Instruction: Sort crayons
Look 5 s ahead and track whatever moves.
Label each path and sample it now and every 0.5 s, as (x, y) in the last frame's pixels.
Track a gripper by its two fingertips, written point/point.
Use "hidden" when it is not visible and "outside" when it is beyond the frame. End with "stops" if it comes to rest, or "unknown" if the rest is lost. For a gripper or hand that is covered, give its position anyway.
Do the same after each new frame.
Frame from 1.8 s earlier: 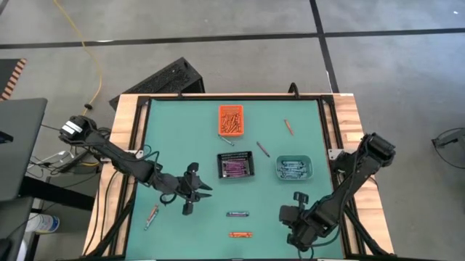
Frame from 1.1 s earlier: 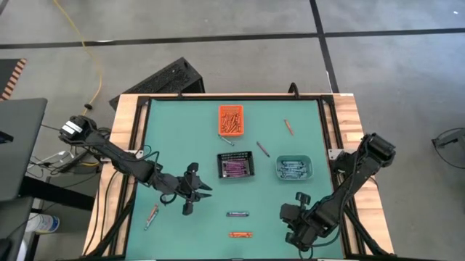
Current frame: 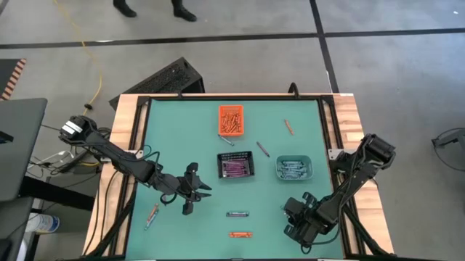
teal crayon: (288, 212) (288, 212) (288, 212) (282, 210) (280, 197) (289, 178) (286, 171) stops
robot's left gripper: (211, 190)/(211, 195) (211, 190)/(211, 195) (211, 190)/(211, 195) (208, 202)/(205, 207) (215, 195)/(213, 200) (216, 195)/(215, 199) (216, 195)/(214, 200) (216, 196)/(214, 201) (213, 190)/(211, 195) (199, 183)/(198, 187) (166, 190)/(169, 193)
robot's right gripper: (288, 217)/(292, 211) (288, 216)/(291, 211) (290, 213)/(291, 212) (282, 212)/(282, 212) (275, 199)/(275, 199) (295, 174)/(295, 174) (293, 167)/(293, 167) (293, 167)/(293, 164) (298, 166)/(298, 161) (275, 180)/(275, 173) (249, 193)/(248, 186)

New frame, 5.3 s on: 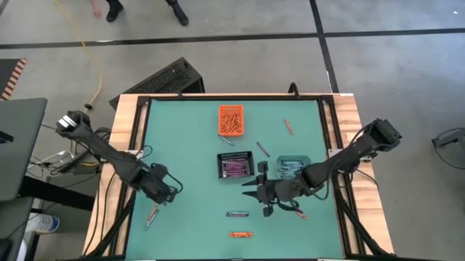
purple crayon: (163, 196) (163, 197) (163, 197) hidden hidden hidden (235, 167) stops
robot's left gripper: (161, 192)/(165, 193) (161, 192)/(165, 193) (167, 193)/(168, 194) (183, 178)/(183, 178) (228, 166)/(228, 167) (239, 163)/(239, 164) (230, 153)/(231, 159) (205, 155)/(206, 162) (205, 179)/(203, 186) (202, 186)/(199, 193) (199, 193)/(196, 199)
robot's right gripper: (243, 193)/(243, 186) (241, 185)/(240, 179) (240, 177)/(240, 171) (245, 189)/(244, 183) (260, 185)/(261, 178) (270, 180)/(272, 174) (270, 180)/(272, 174) (271, 185)/(273, 179) (260, 215)/(260, 209) (294, 210)/(296, 207) (275, 225)/(275, 221)

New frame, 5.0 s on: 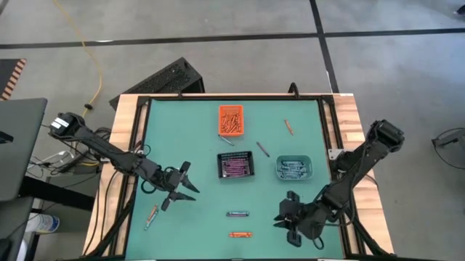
orange crayon: (240, 236) (240, 236) (240, 236) (240, 236) (240, 241) (238, 237) (238, 234) (239, 234) (231, 216) (225, 203) (223, 202)
robot's left gripper: (199, 193)/(196, 199) (199, 192)/(196, 198) (199, 191)/(197, 198) (199, 191)/(197, 197) (199, 191)/(197, 197) (199, 190)/(197, 196) (199, 190)/(197, 196) (199, 190)/(196, 196) (207, 186)/(206, 190) (216, 195)/(216, 197) (223, 201)/(222, 203)
robot's right gripper: (275, 225)/(275, 221) (261, 252)/(259, 247) (250, 244)/(248, 235) (250, 244)/(247, 234) (250, 244)/(248, 234) (248, 237)/(247, 230) (246, 232)/(245, 229) (247, 232)/(247, 232) (245, 212)/(245, 212) (233, 198)/(233, 197) (232, 196)/(232, 196)

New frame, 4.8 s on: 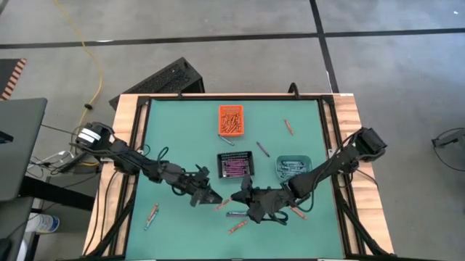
orange crayon: (224, 203) (222, 199) (222, 196) (225, 185) (232, 149) (232, 125) stops
robot's left gripper: (222, 200)/(221, 202) (224, 202)/(223, 204) (224, 201)/(224, 201) (225, 195)/(225, 195) (236, 147)/(236, 148) (229, 120)/(230, 120) (227, 120)/(229, 120) (224, 113)/(230, 115) (220, 128)/(225, 134) (230, 203)/(230, 214) (238, 206)/(238, 216)
robot's right gripper: (232, 197)/(232, 197) (232, 193)/(232, 193) (231, 191)/(231, 191) (236, 188)/(235, 184) (273, 195)/(273, 188) (274, 180)/(275, 175) (268, 173)/(270, 168) (266, 171)/(268, 167) (264, 172)/(266, 167) (262, 173)/(264, 168) (263, 176)/(265, 171)

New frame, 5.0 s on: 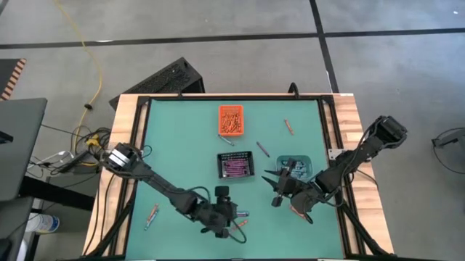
teal crayon: (238, 215) (238, 215) (237, 214) (237, 212) (237, 211) hidden hidden hidden (283, 164) (292, 167) (292, 167)
robot's left gripper: (238, 206)/(238, 216) (234, 203)/(234, 212) (233, 204)/(233, 213) (233, 204)/(232, 212) (231, 207)/(231, 208) (234, 187)/(234, 188) (233, 154)/(233, 154) (257, 161)/(257, 161) (282, 166)/(282, 166) (288, 166)/(288, 167) (282, 162)/(282, 168)
robot's right gripper: (263, 176)/(265, 171) (263, 176)/(265, 170) (263, 175)/(265, 170) (263, 175)/(265, 170) (263, 175)/(265, 170) (263, 177)/(265, 171) (263, 177)/(265, 172) (270, 188)/(272, 182) (281, 190)/(284, 184) stops

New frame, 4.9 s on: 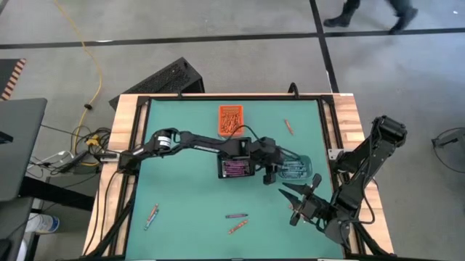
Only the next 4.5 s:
robot's left gripper: (284, 165)/(285, 169) (252, 144)/(252, 150) (219, 158)/(219, 164) (175, 191)/(176, 197) (176, 198)/(177, 204) (178, 196)/(180, 202) (188, 191)/(189, 197) (191, 195)/(191, 202) stops
robot's right gripper: (280, 189)/(283, 183) (280, 188)/(283, 183) (279, 190)/(282, 185) (274, 188)/(277, 183) (264, 186)/(265, 180) (259, 179)/(261, 173) (253, 143)/(255, 139) (260, 146)/(262, 143) (261, 152)/(265, 147) (266, 147)/(267, 147)

